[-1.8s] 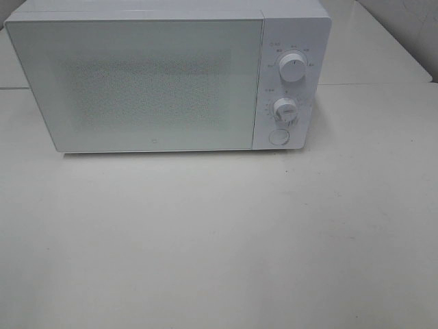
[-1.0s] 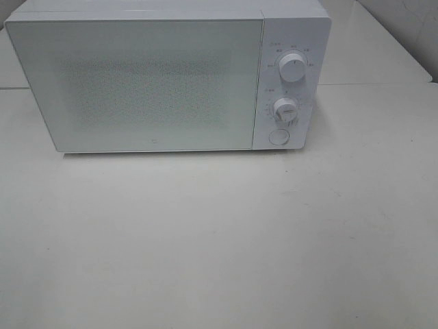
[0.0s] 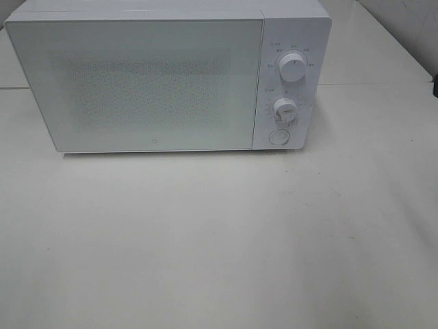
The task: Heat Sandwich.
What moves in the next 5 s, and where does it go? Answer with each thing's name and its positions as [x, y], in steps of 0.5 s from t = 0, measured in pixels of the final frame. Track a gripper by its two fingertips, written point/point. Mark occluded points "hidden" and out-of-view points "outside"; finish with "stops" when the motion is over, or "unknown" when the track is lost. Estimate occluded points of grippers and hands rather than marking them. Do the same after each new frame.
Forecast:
black robot gripper: [434, 84]/[437, 80] [402, 80]/[407, 74] [374, 89]/[381, 83] [351, 110]/[359, 104] [318, 129]/[326, 125] [302, 132]/[309, 128] [292, 129]/[298, 124] [284, 127]/[290, 121] [292, 132]/[297, 131] [301, 138]/[304, 141] [308, 143]/[310, 150]

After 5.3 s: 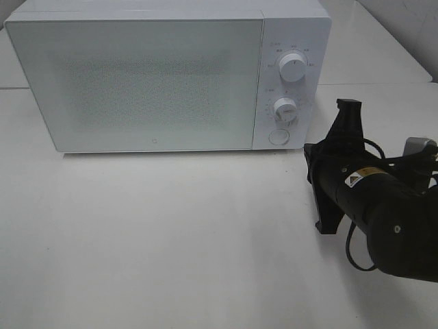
white microwave door: [144, 86] [144, 86] [144, 86] [144, 86] [144, 86] [141, 100] [113, 134] [80, 158] [70, 162] stops
black robot gripper: [306, 147]/[308, 154] [291, 142]/[293, 149] [278, 136]/[279, 143] [276, 135]/[277, 142] [277, 134]/[278, 141] [277, 133]/[277, 140] [276, 132]/[277, 139] [276, 131]/[277, 138] [275, 130]/[276, 137] [277, 134]/[278, 141] [278, 143]/[280, 148]

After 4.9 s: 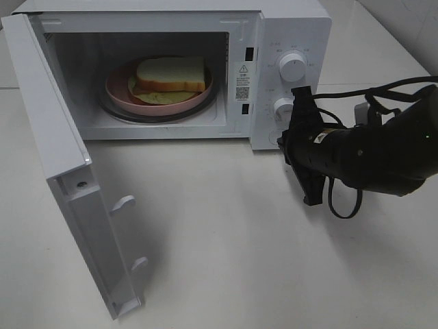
black robot gripper: [279, 139]/[281, 145] [270, 155]/[274, 158] [253, 161]/[257, 153] [257, 159]/[269, 149] [267, 155]/[288, 146] [277, 151]/[307, 143] [263, 140]/[296, 133] [243, 126]/[276, 121] [222, 113]/[256, 110] [183, 94]/[215, 93] [165, 87]/[196, 88]

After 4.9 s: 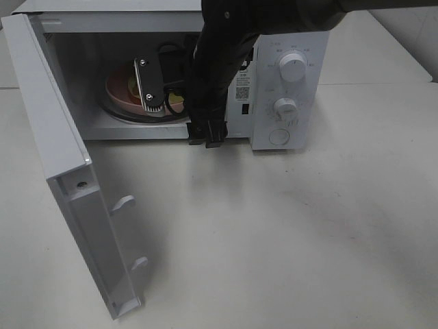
pink plate with sandwich: [159, 87] [159, 87] [159, 87] [159, 87] [167, 86] [168, 92] [168, 98] [168, 104] [167, 115] [174, 128] [192, 136]
black robot gripper: [167, 88]/[198, 88] [155, 86]/[186, 90] [155, 90]/[179, 99] [163, 98]/[173, 112] [170, 104]/[172, 112] [175, 109]/[176, 118] [179, 115]/[180, 123] [183, 122]/[183, 130] [190, 132]/[190, 141] [206, 143]/[207, 151] [233, 149]/[233, 158]

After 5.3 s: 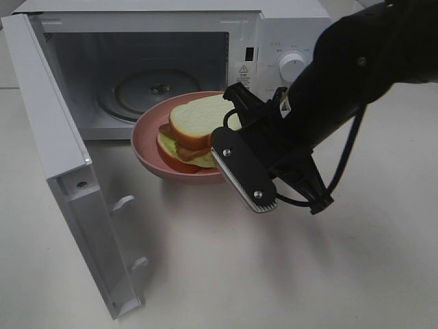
pink plate with sandwich: [205, 138] [239, 149] [280, 159] [325, 156] [374, 152] [424, 141] [437, 133] [437, 149] [437, 148] [437, 158] [437, 173]
black robot gripper: [252, 151]/[252, 160] [296, 163]/[295, 173] [346, 173]/[345, 183] [388, 175]/[388, 185] [424, 177]/[423, 187] [437, 173]/[437, 183] [437, 168]/[437, 177] [431, 181]/[431, 190] [419, 172]/[418, 181] [426, 174]/[424, 182] [426, 184]/[423, 192]

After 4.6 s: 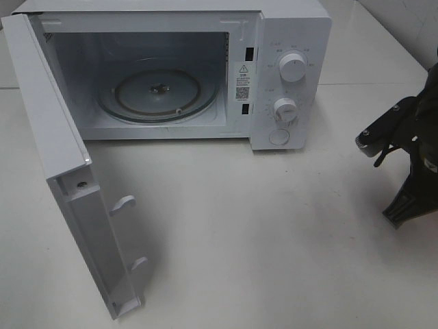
pink plate with sandwich: [437, 161] [437, 176] [437, 189] [437, 196] [437, 204] stops
black robot gripper: [428, 175]/[426, 184] [425, 186]/[422, 194] [422, 196]/[418, 204] [420, 200]/[415, 208] [417, 205]/[412, 212] [414, 203]/[407, 212] [410, 202]/[402, 211] outside outside outside outside

